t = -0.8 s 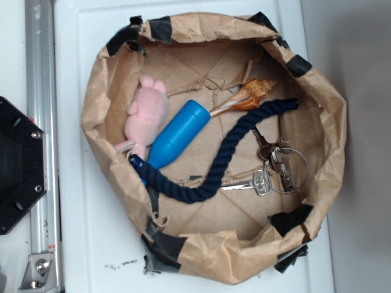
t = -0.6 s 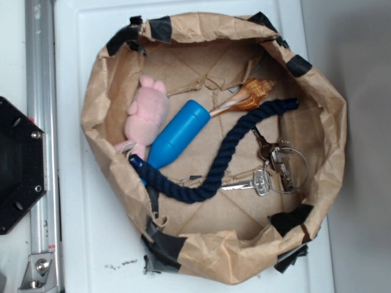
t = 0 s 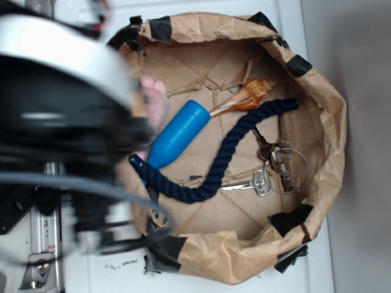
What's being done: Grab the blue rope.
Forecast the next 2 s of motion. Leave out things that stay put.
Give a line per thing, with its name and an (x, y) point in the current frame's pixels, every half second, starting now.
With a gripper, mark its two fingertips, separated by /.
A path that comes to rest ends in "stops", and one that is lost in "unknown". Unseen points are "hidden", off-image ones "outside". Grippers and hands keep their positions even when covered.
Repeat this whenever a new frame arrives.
dark blue rope: (219, 160) (218, 160) (217, 158) (215, 156) (213, 154)
blue plastic bottle: (177, 136) (176, 135) (173, 133) (169, 132) (165, 130)
pink plush bunny: (145, 116) (145, 115) (144, 113) (143, 111) (142, 108)
black robot gripper: (107, 180)/(113, 125) (186, 184)/(196, 135) (182, 189)/(193, 141) (178, 194)/(190, 147) (174, 198)/(186, 153)

